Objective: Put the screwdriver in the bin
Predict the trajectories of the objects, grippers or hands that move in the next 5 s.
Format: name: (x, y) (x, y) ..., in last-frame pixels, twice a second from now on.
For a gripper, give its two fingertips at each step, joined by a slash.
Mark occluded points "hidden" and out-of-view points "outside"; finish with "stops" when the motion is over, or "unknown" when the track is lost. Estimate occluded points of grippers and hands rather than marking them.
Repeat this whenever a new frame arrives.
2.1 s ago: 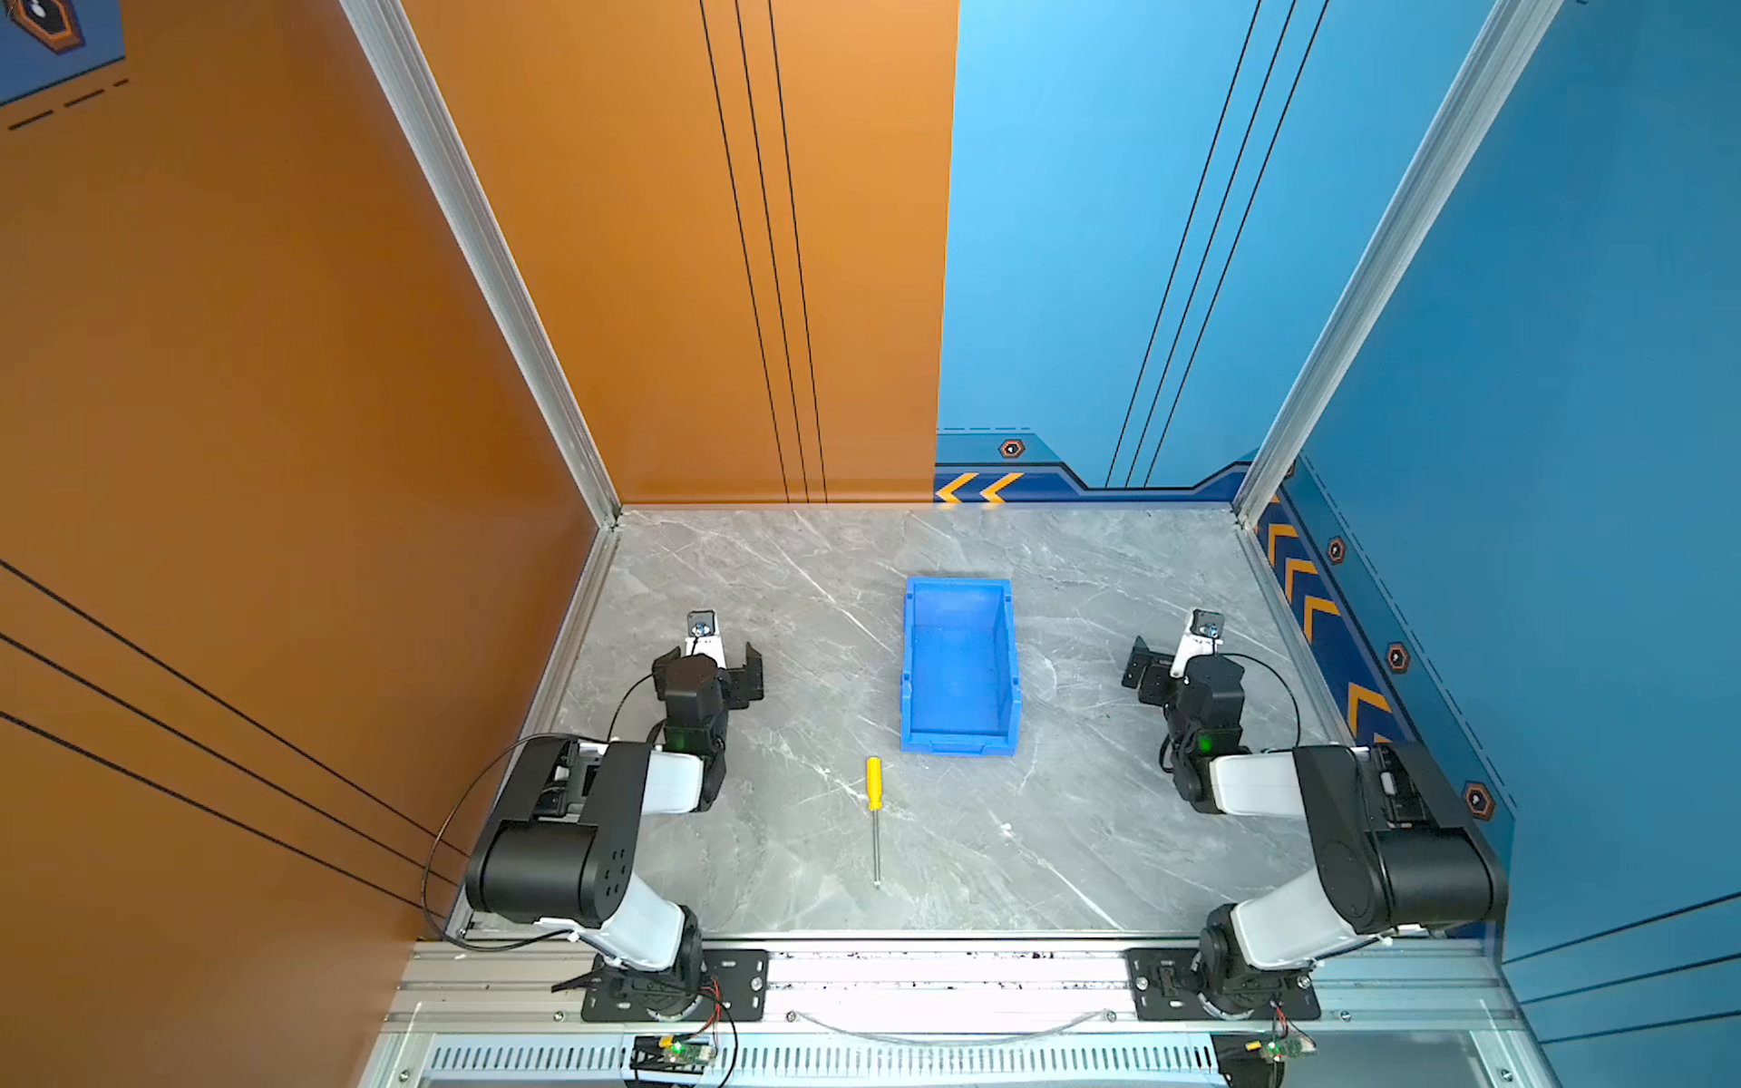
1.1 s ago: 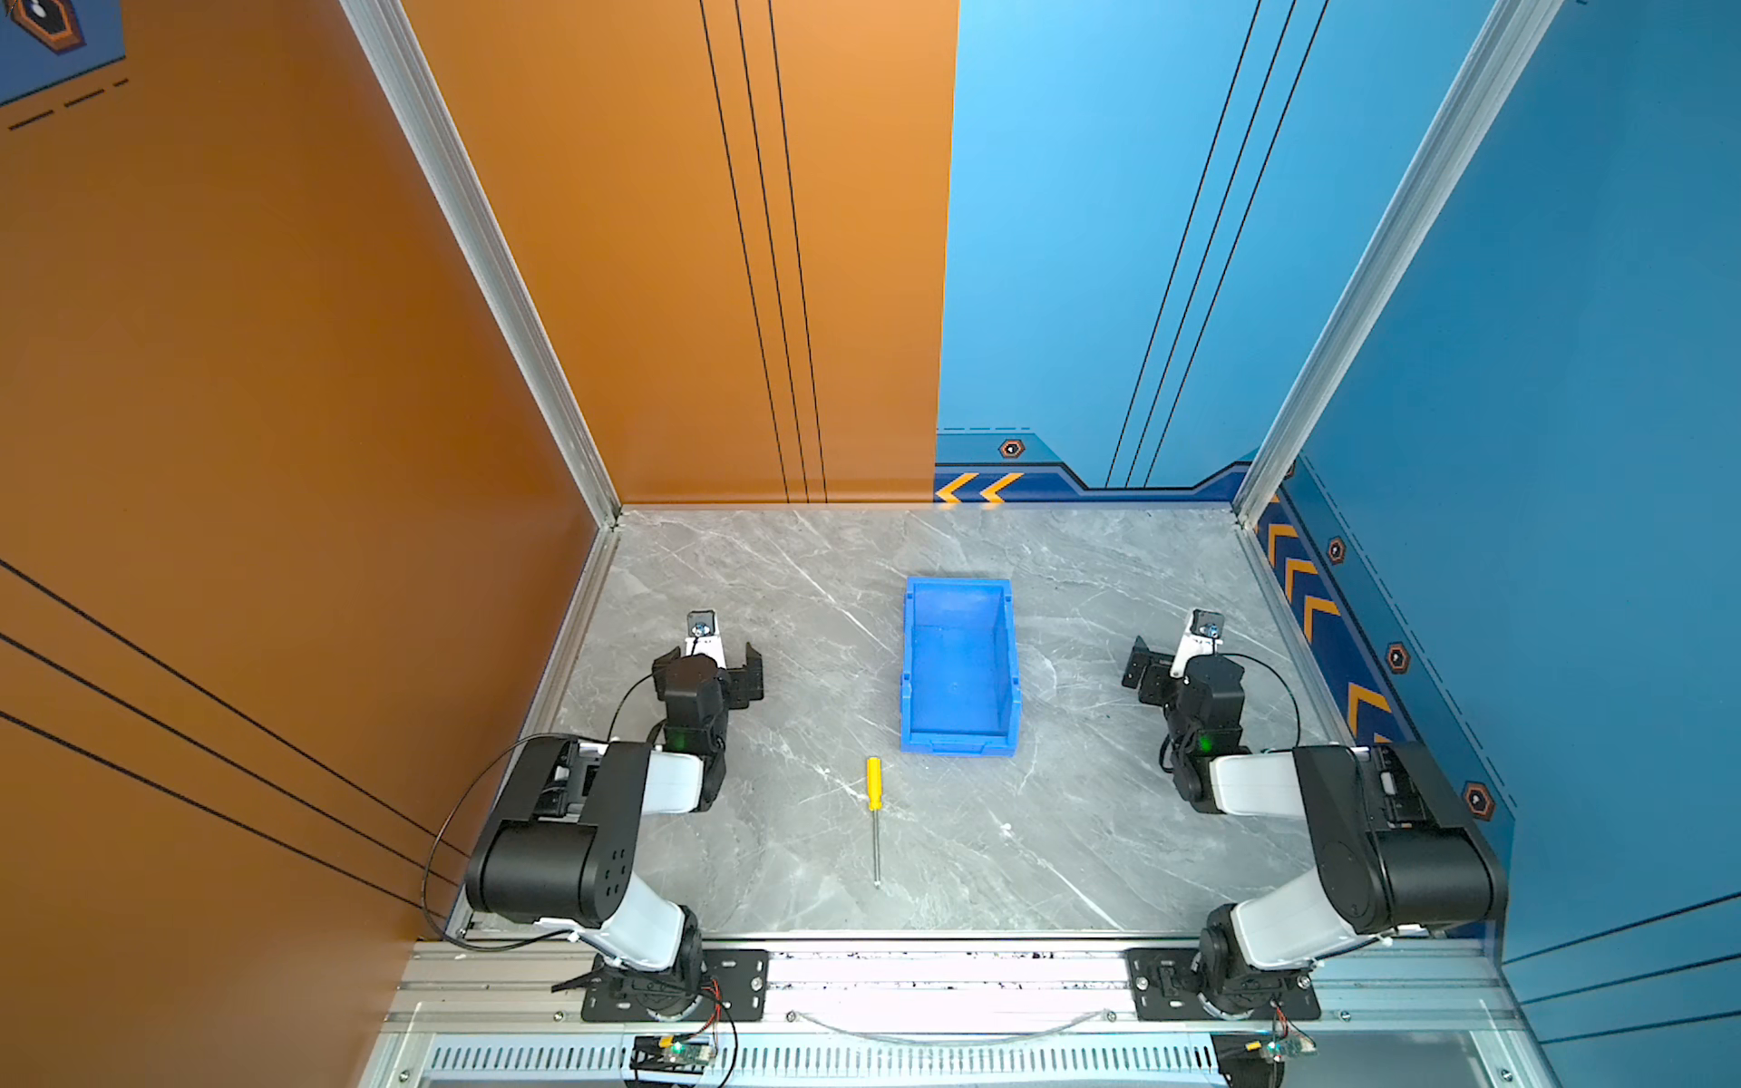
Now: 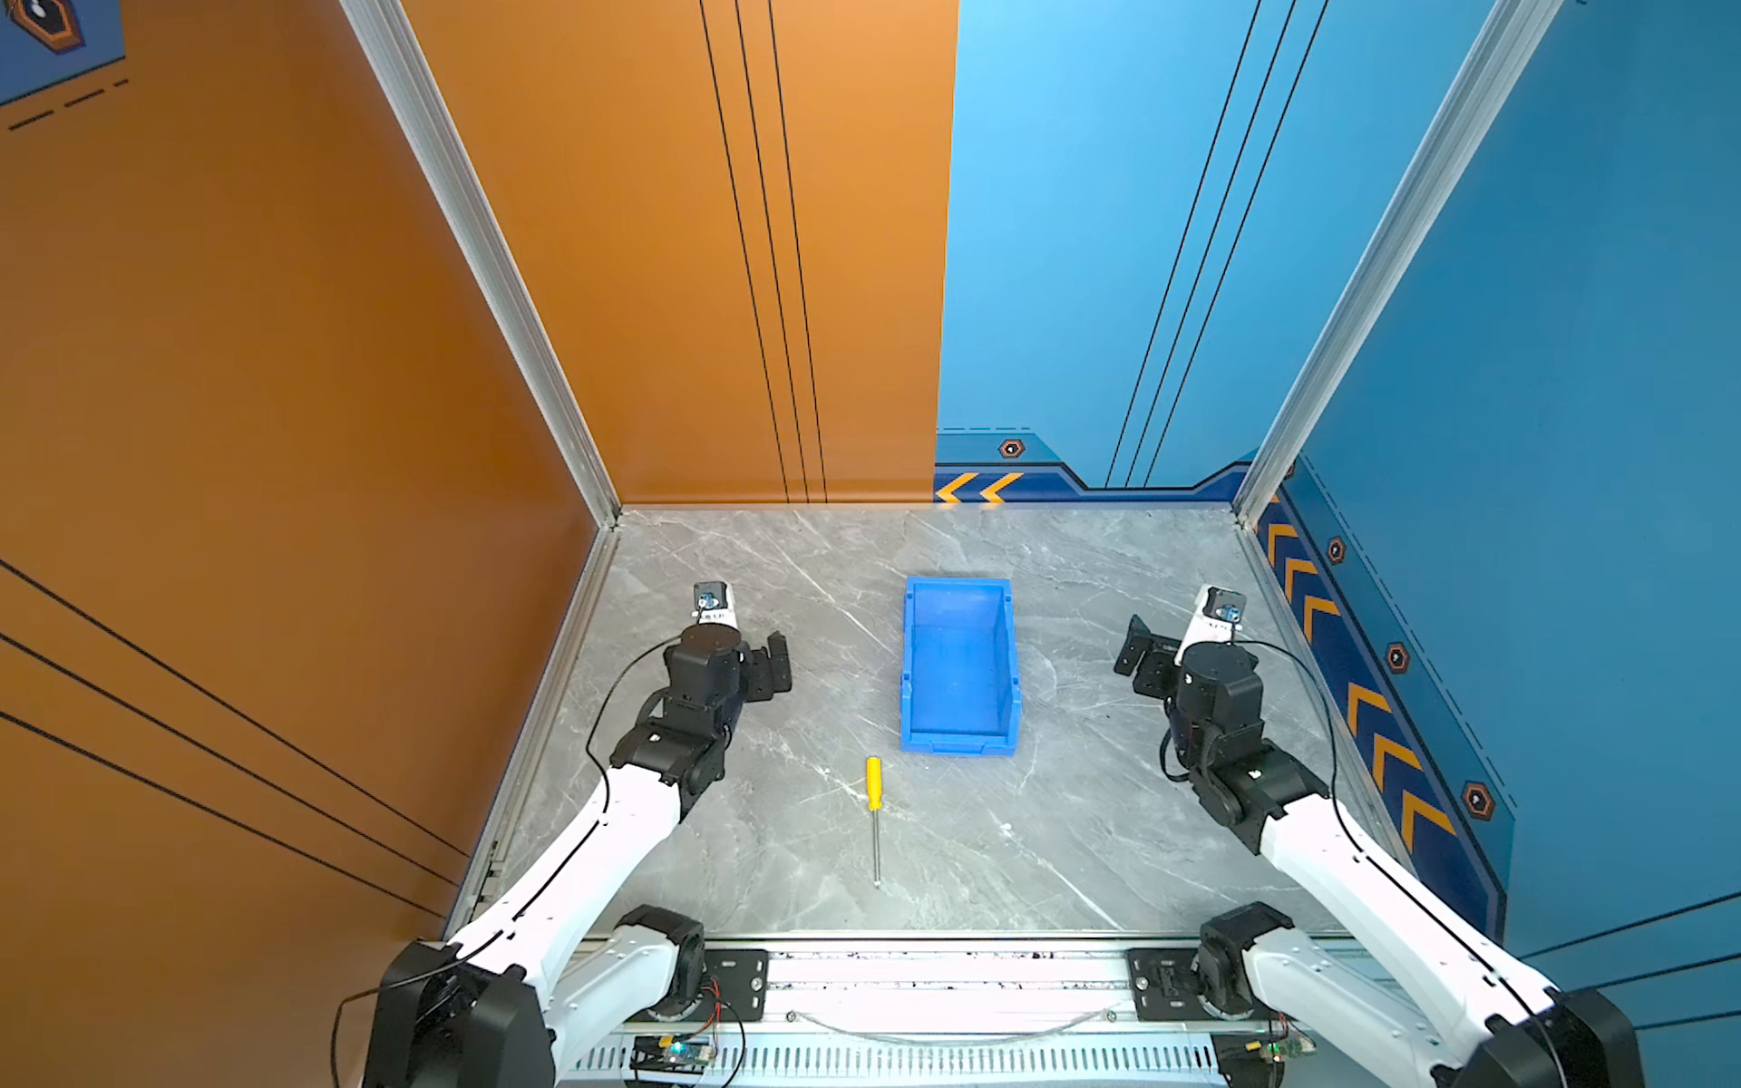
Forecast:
yellow-handled screwdriver: (876, 819) (876, 819) (876, 819) (876, 819) (876, 819) (876, 819) (876, 819) (887, 772) (941, 698) (966, 653) (963, 666)
robot's left gripper: (707, 644)/(778, 638) (746, 713)/(817, 711) (784, 760)/(854, 753) (800, 771)/(869, 759) (817, 786)/(879, 775) (855, 782)/(886, 780) (875, 778)/(881, 778) (888, 725)/(897, 725) (944, 642)/(953, 643) (965, 613)/(974, 613) (960, 628)/(968, 627)
robot's right gripper: (1134, 620)/(1211, 638) (1046, 698)/(1121, 686) (982, 786)/(1031, 722) (981, 819)/(1022, 743) (979, 814)/(1023, 741) (999, 782)/(1053, 721) (1013, 763)/(1071, 709) (1020, 747)/(1082, 698) (1025, 740)/(1089, 694) (1035, 738)/(1100, 694) (1046, 727)/(1113, 686)

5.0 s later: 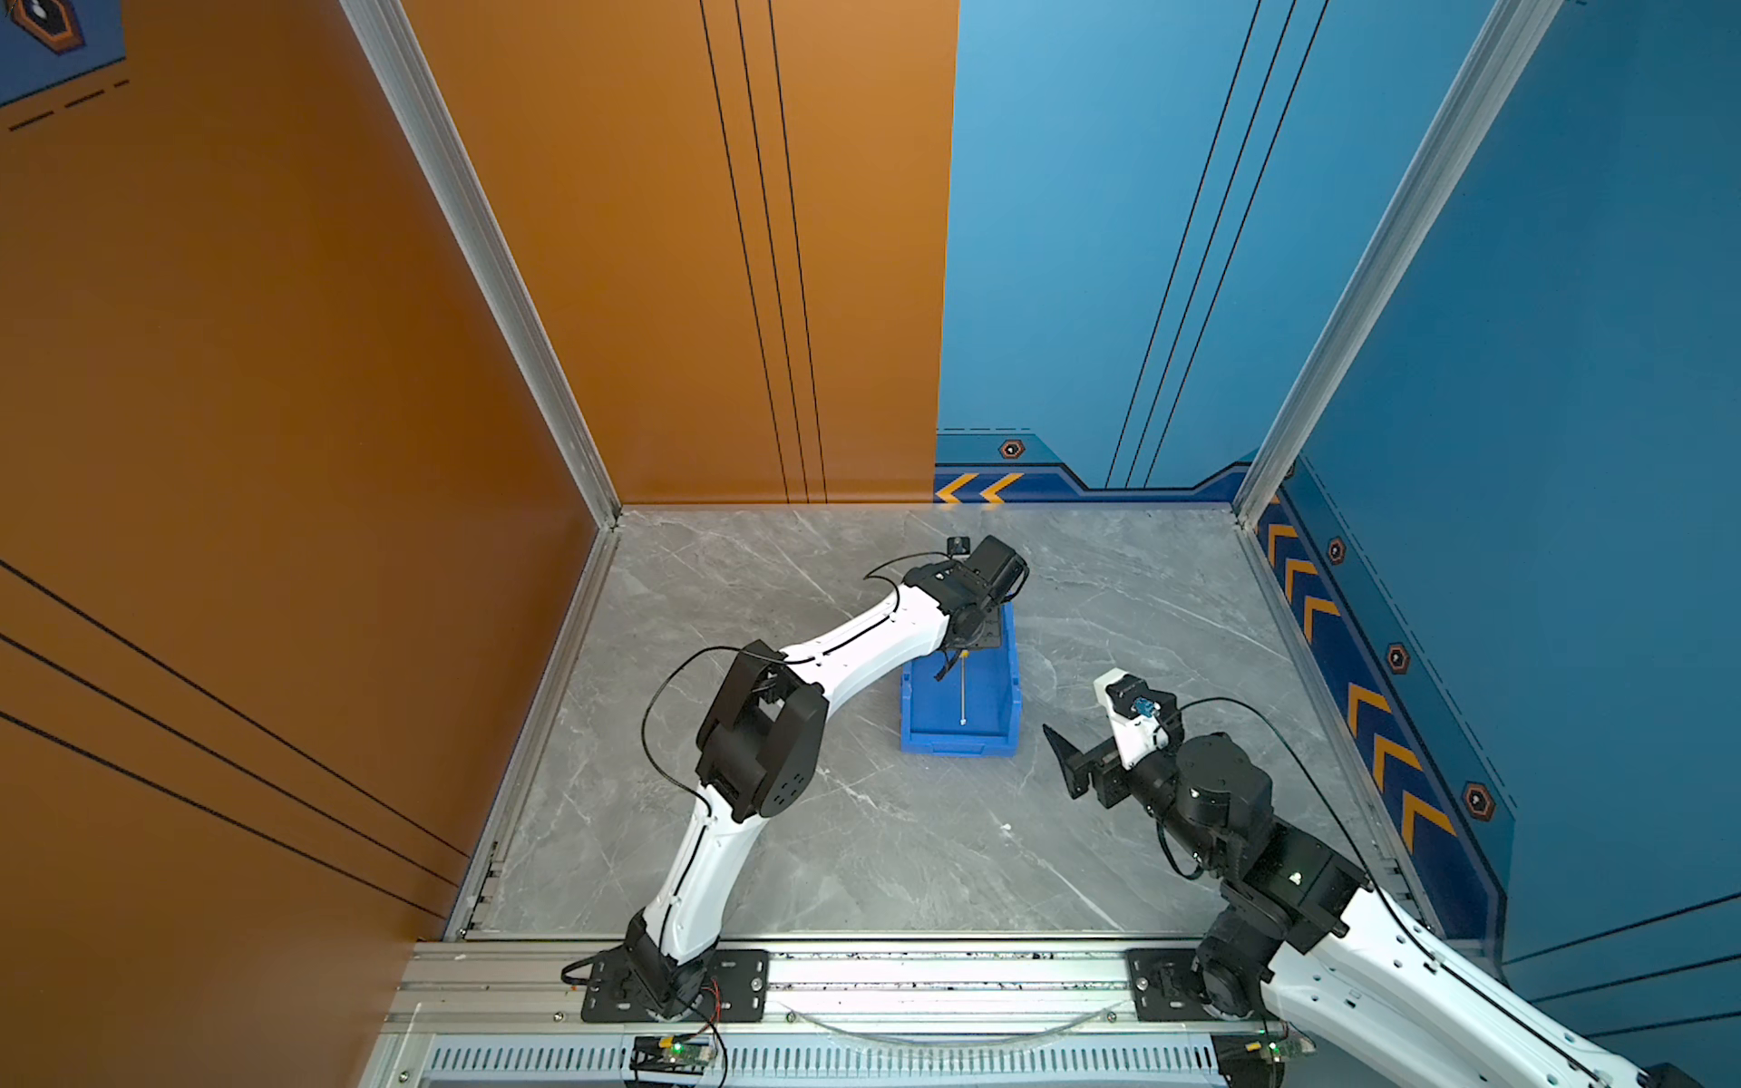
robot's left gripper: (960, 628)/(968, 627) (953, 648)/(961, 648) (955, 646)/(962, 645) (951, 645)/(967, 645) (942, 631)/(977, 631) (899, 629)/(969, 637) (733, 695)/(808, 696) (652, 722)/(730, 712) (652, 722)/(725, 712) (666, 702)/(736, 695) (682, 673)/(749, 668)
robot's right gripper: (1046, 727)/(1113, 686) (1045, 728)/(1112, 687) (1046, 728)/(1112, 686) (1048, 726)/(1115, 685) (1052, 724)/(1120, 683) (1059, 719)/(1130, 681) (1101, 706)/(1182, 689) (1182, 705)/(1267, 721) (1183, 701)/(1260, 723) (1173, 691)/(1247, 711) (1164, 684)/(1236, 702)

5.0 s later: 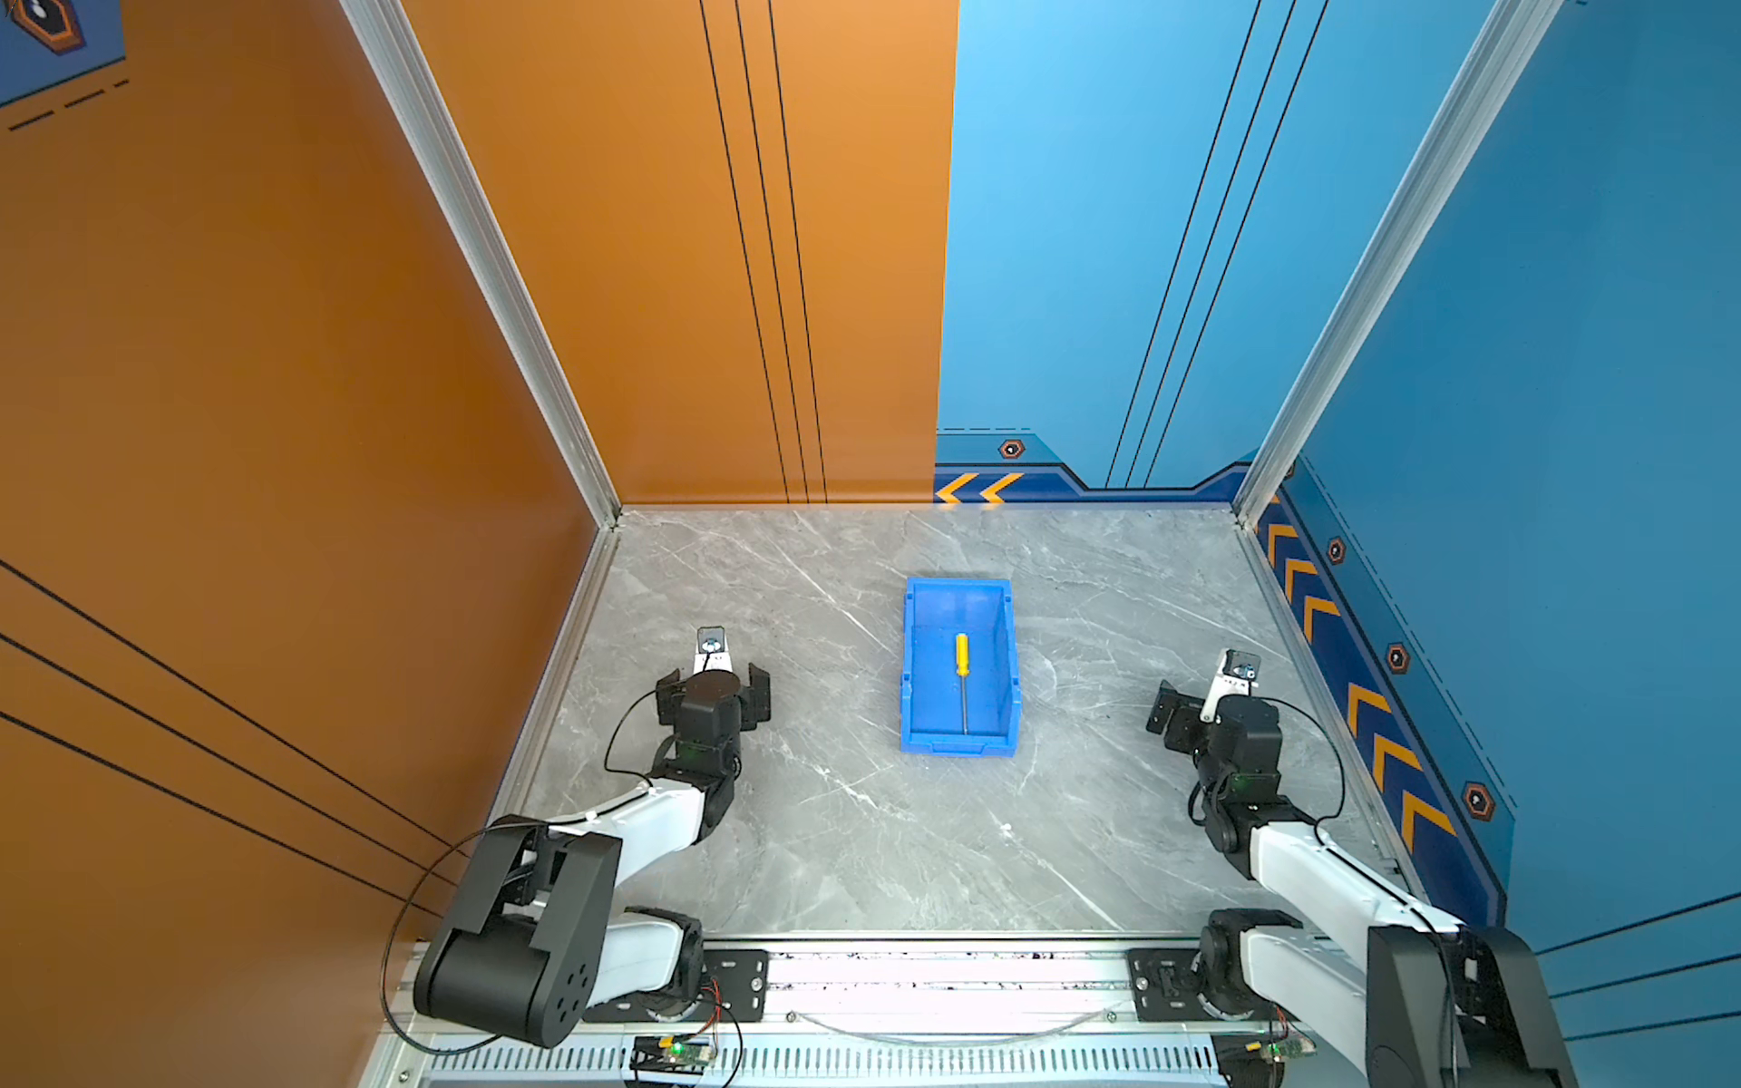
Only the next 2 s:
robot's right gripper: (1164, 684)/(1236, 702) (1161, 662)/(1230, 680) (1145, 656)/(1213, 672) stops

